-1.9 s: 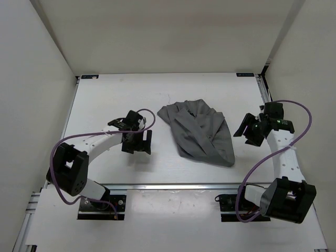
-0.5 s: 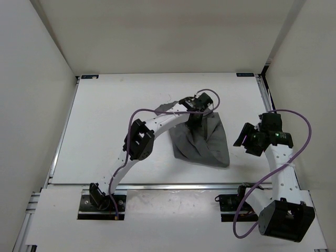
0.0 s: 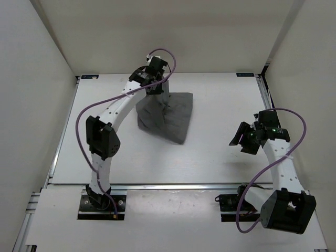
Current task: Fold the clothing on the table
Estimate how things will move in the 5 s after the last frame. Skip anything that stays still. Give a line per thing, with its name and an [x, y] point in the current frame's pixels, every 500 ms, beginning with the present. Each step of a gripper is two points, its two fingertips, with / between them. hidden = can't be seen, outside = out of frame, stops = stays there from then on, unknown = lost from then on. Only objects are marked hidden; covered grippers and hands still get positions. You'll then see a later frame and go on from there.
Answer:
grey pleated skirt: [165, 114] [155, 109] [155, 109] [155, 109] [155, 109] [153, 107] [152, 107] [187, 129] [168, 147] [149, 139] [174, 121]
robot's left gripper: [155, 92]/[157, 92] [146, 133]/[152, 132] [160, 134]/[168, 131] [166, 138]/[174, 136] [163, 141]/[170, 139] [160, 137]/[166, 136] [159, 136]/[159, 136] [209, 115]/[209, 115] [143, 104]/[143, 104] [139, 134]/[139, 134] [200, 96]/[200, 96]
robot's right gripper: [230, 144]/[241, 150] [215, 129]/[223, 134] [216, 127]/[223, 131] [215, 128]/[223, 132] [217, 128]/[225, 131] [216, 130]/[224, 133] [215, 131]/[223, 134] [217, 131]/[225, 135] [220, 134]/[228, 138] [219, 133]/[226, 137] [223, 133]/[231, 137]

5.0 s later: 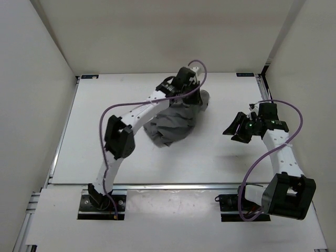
grey pleated skirt: [176, 120] [184, 133] [173, 138] [168, 139] [167, 138] [179, 131] [195, 130] [199, 119] [190, 129] [185, 131] [184, 131]
robot's left gripper: [201, 102]/[201, 102] [161, 146]/[161, 146] [135, 146]/[135, 146] [135, 156]/[135, 156] [135, 153]/[135, 153] [150, 142]/[150, 142] [160, 150]/[160, 150] [172, 124]/[172, 124] [159, 142]/[159, 142] [151, 147]/[151, 147] [151, 148]/[151, 148]
robot's right gripper: [224, 133]/[231, 138] [223, 135]/[230, 140] [201, 149]/[208, 154] [186, 152]/[192, 157] [176, 161]/[177, 161] [197, 133]/[197, 133] [210, 143]/[210, 143] [208, 101]/[210, 101] [216, 123]/[228, 127] [207, 158]/[214, 165] [208, 157]/[213, 164]

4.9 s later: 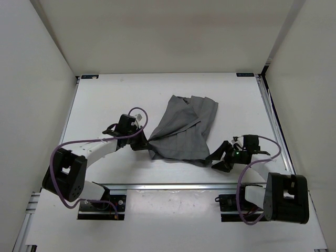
grey pleated skirt: [184, 131] [184, 132] [189, 131] [194, 130] [194, 130] [194, 130] [194, 130] [196, 129] [207, 121] [189, 128] [179, 132]
robot's left gripper: [151, 148]/[151, 148] [151, 149]/[151, 149] [151, 147]/[151, 147] [139, 156]/[151, 150] [157, 148]/[166, 144] [152, 149]/[159, 147] [157, 153]/[161, 151] [161, 156]/[161, 156] [194, 134]/[194, 134] [149, 141]/[149, 141] [145, 149]/[145, 149]
robot's right gripper: [206, 158]/[212, 166] [207, 158]/[210, 165] [217, 149]/[217, 149] [226, 150]/[226, 150] [224, 153]/[224, 153] [224, 154]/[224, 154] [224, 154]/[224, 154] [224, 156]/[224, 156] [226, 150]/[237, 158] [225, 149]/[236, 158] [208, 158]/[213, 164]

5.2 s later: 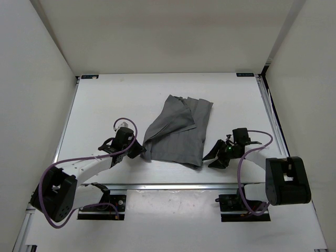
grey pleated skirt: [179, 132] [179, 132] [177, 131] [184, 120] [191, 104] [183, 114] [175, 146] [187, 92] [179, 111] [171, 130] [166, 128]
robot's left gripper: [145, 150]/[145, 150] [145, 150]/[145, 150] [143, 149]/[143, 149] [146, 136]/[146, 136] [157, 91]/[157, 91] [147, 104]/[147, 104] [143, 106]/[143, 106] [152, 72]/[152, 72] [151, 134]/[151, 134] [137, 146]/[137, 146] [134, 125]/[134, 125]
robot's right gripper: [203, 159]/[209, 165] [197, 162]/[198, 164] [199, 158]/[199, 158] [220, 148]/[220, 148] [232, 96]/[232, 96] [225, 103]/[225, 103] [227, 101]/[227, 101] [239, 65]/[239, 65] [217, 132]/[217, 132] [216, 142]/[216, 142] [215, 116]/[215, 116]

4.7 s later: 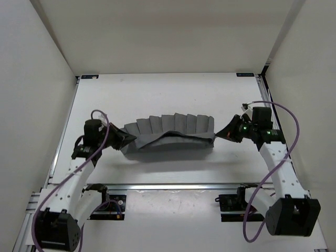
grey pleated skirt: [170, 134] [164, 124] [165, 121] [174, 126] [183, 132] [188, 132] [186, 130] [187, 132] [189, 131] stops
robot's left gripper: [135, 137]/[135, 137] [134, 127]/[134, 127] [138, 140]/[138, 140] [138, 144]/[138, 144] [145, 128]/[145, 128] [154, 115]/[154, 115] [151, 110]/[151, 110] [166, 108]/[166, 108] [161, 106]/[161, 106] [165, 103]/[176, 94] [162, 103]/[172, 94]
robot's right gripper: [217, 134]/[217, 134] [212, 112]/[212, 112] [209, 112]/[209, 112] [217, 136]/[217, 136] [222, 128]/[222, 128] [219, 132]/[219, 132] [201, 153]/[201, 153] [208, 161]/[208, 161] [212, 148]/[212, 148] [221, 136]/[225, 140] [216, 131]/[219, 134]

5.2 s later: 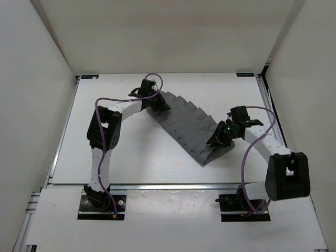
grey pleated skirt: [190, 129] [190, 129] [176, 132] [176, 132] [176, 132] [176, 132] [179, 132] [182, 131] [179, 131] [171, 125] [171, 124]
robot's left gripper: [170, 109]/[170, 109] [168, 115]/[168, 115] [156, 134]/[156, 134] [157, 127]/[157, 127] [129, 124]/[137, 119] [126, 148]/[134, 142] [136, 140]/[143, 134] [150, 136]/[150, 136] [142, 133]/[142, 133] [143, 120]/[143, 120] [144, 116]/[144, 116]
robot's right gripper: [207, 143]/[210, 145] [206, 144]/[209, 146] [210, 121]/[215, 124] [220, 133]/[229, 139] [218, 134]/[227, 140] [221, 131]/[229, 136] [223, 133]/[232, 137] [222, 134]/[229, 139] [219, 130]/[226, 135] [202, 135]/[202, 135] [207, 134]/[207, 134]

